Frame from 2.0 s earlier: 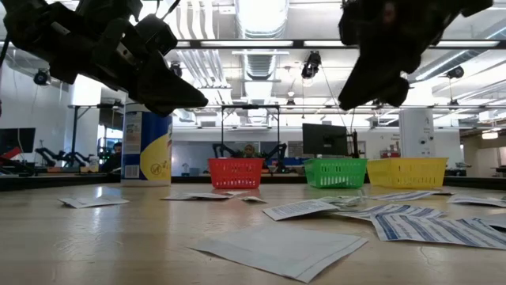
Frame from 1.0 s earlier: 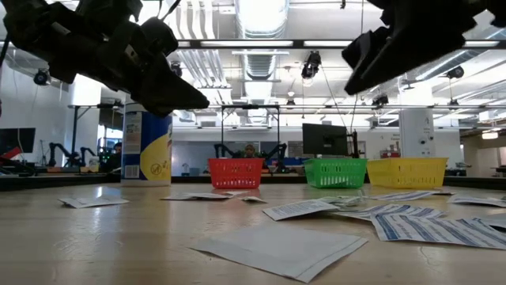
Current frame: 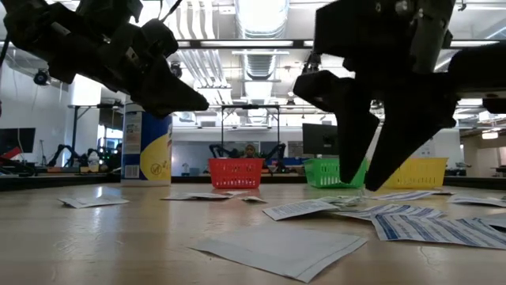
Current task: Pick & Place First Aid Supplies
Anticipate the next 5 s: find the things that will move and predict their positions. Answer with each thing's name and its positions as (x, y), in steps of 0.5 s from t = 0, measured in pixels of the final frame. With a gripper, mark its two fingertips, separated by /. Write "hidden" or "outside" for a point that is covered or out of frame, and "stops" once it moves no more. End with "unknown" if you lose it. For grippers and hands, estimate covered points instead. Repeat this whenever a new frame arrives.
robot's left gripper: (205, 105)/(204, 101) (205, 106)/(204, 103) (205, 106)/(204, 103) (205, 106)/(204, 103) (204, 109)/(202, 106) (202, 113)/(200, 110) (201, 115)/(200, 112) (194, 126)/(193, 123) (182, 142)/(181, 139) stops
robot's right gripper: (372, 189)/(351, 183) (379, 213)/(361, 206) (372, 209)/(370, 208) (379, 182)/(379, 181) (384, 146)/(384, 146) (353, 121)/(353, 121) (348, 122)/(348, 122) (355, 121)/(355, 121) (376, 142)/(376, 142) (384, 147)/(384, 147) (407, 163)/(407, 163)

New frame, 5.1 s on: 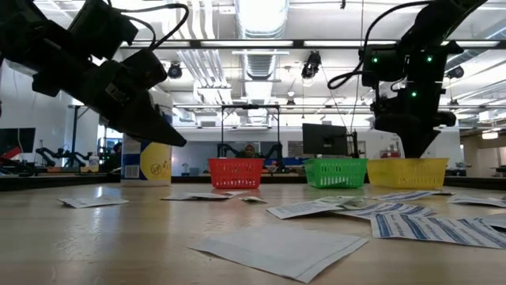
small white square packet: (208, 196) (208, 196) (208, 196) (208, 196) (208, 196) (208, 196) (208, 196) (208, 195) (208, 195) (212, 195) (218, 195)
robot's left gripper: (183, 140)/(181, 138) (192, 127)/(190, 125) (190, 129)/(189, 127) (185, 136)/(184, 134) (170, 136)/(167, 132) (169, 142)/(165, 138) (200, 158)/(197, 156) (200, 173)/(198, 173) (193, 194)/(192, 195) (194, 195)/(193, 196) (196, 202)/(195, 202)
robot's right gripper: (410, 165)/(410, 165) (402, 161)/(402, 161) (395, 157)/(401, 157) (375, 132)/(381, 134) (325, 80)/(327, 86) (304, 40)/(306, 48) (266, 55)/(268, 62) (242, 94)/(245, 100) (217, 113)/(222, 119) (226, 158)/(236, 167) (226, 179)/(238, 188)

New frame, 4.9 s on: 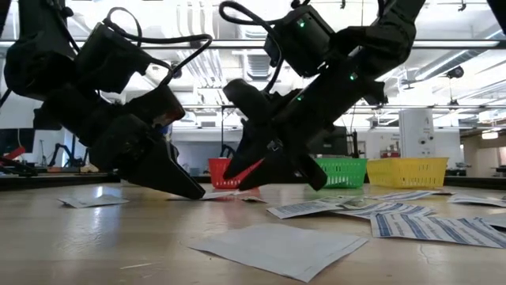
small white square packet: (217, 195) (224, 194) (229, 192) (228, 187) (230, 176) (255, 148) (285, 123) (307, 120) (332, 131) (337, 148) (341, 158)
small flat wipe packet: (187, 198) (194, 198) (199, 198) (201, 197) stops
robot's left gripper: (195, 203)/(194, 203) (204, 204)/(204, 203) (210, 200)/(211, 199) (212, 195)/(212, 194) (199, 177)/(198, 177) (194, 181)/(193, 180) (195, 173)/(194, 172) (197, 171)/(196, 170) stops
robot's right gripper: (226, 178)/(238, 187) (233, 188)/(244, 198) (236, 191)/(240, 195) (237, 192)/(238, 192) (236, 168)/(236, 168) (261, 137)/(261, 137) (290, 119)/(290, 119) (311, 116)/(311, 116) (335, 128)/(335, 128) (341, 144)/(341, 145) (341, 158)/(341, 158)

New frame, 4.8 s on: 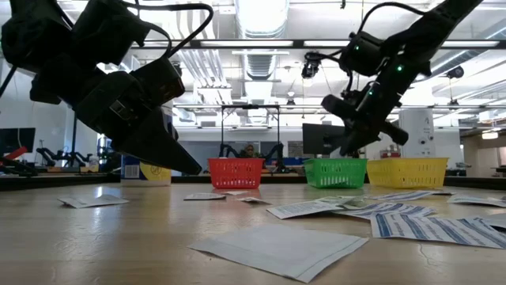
robot's left gripper: (197, 169)/(196, 167) (197, 169)/(196, 167) (203, 153)/(201, 150) (212, 136)/(210, 132) stops
robot's right gripper: (341, 155)/(341, 155) (340, 159)/(341, 159) (336, 147)/(343, 150) (324, 126)/(328, 130) (343, 109)/(344, 114) (371, 76)/(368, 81) (381, 24)/(375, 32) (386, 48)/(380, 51) (390, 61)/(380, 64) (405, 115)/(387, 113) (388, 164)/(372, 157)

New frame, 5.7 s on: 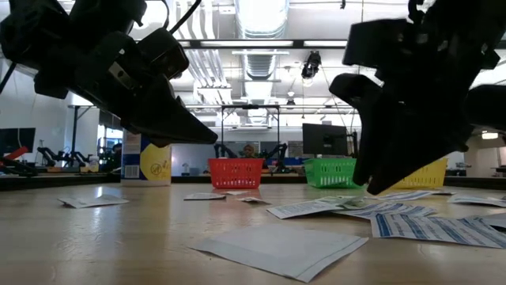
white printed sachet: (304, 209) (304, 208) (294, 202) (285, 207) (282, 211) stops
off-white bandage packet: (335, 203) (335, 203) (331, 196) (330, 185) (342, 161) (358, 147) (373, 141) (389, 136) (403, 141) hidden hidden
robot's left gripper: (213, 137)/(211, 134) (213, 138)/(212, 134) (213, 138)/(212, 134) (213, 138)/(212, 134) (208, 142)/(206, 139) (191, 121)/(189, 119) (188, 134)/(187, 132) (194, 133)/(193, 133) (186, 128)/(184, 128) (152, 137)/(148, 136) (125, 135)/(120, 132)
robot's right gripper: (372, 192)/(360, 185) (366, 203)/(357, 196) (357, 202)/(353, 199) (355, 196)/(355, 196) (368, 171)/(368, 171) (365, 129)/(365, 129) (373, 119)/(373, 119) (393, 125)/(393, 125) (407, 145)/(407, 145) (415, 159)/(415, 159) (414, 160)/(414, 160)

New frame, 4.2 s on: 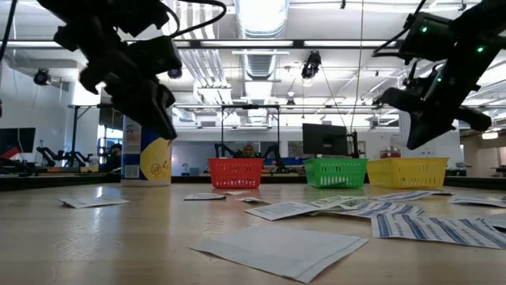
white wipe packet: (93, 202) (93, 202) (93, 202) (93, 202) (93, 202) (92, 200) (110, 197) (139, 196) (166, 194) (172, 194) (174, 194)
robot's left gripper: (172, 135)/(169, 134) (146, 133)/(141, 131) (107, 138)/(101, 135) (84, 140)/(76, 137) (80, 165)/(72, 162) (67, 185)/(58, 182) (87, 209)/(80, 208) (109, 227)/(105, 227) (135, 230)/(132, 230) (142, 227)/(140, 226) (143, 226)/(140, 226)
robot's right gripper: (410, 148)/(410, 148) (415, 160)/(415, 161) (413, 159)/(415, 160) (387, 134)/(395, 136) (357, 109)/(362, 114) (334, 119)/(337, 123) (305, 126)/(309, 129) (276, 142)/(280, 144) (252, 135)/(255, 138) (221, 131)/(224, 134) (197, 160)/(204, 165)

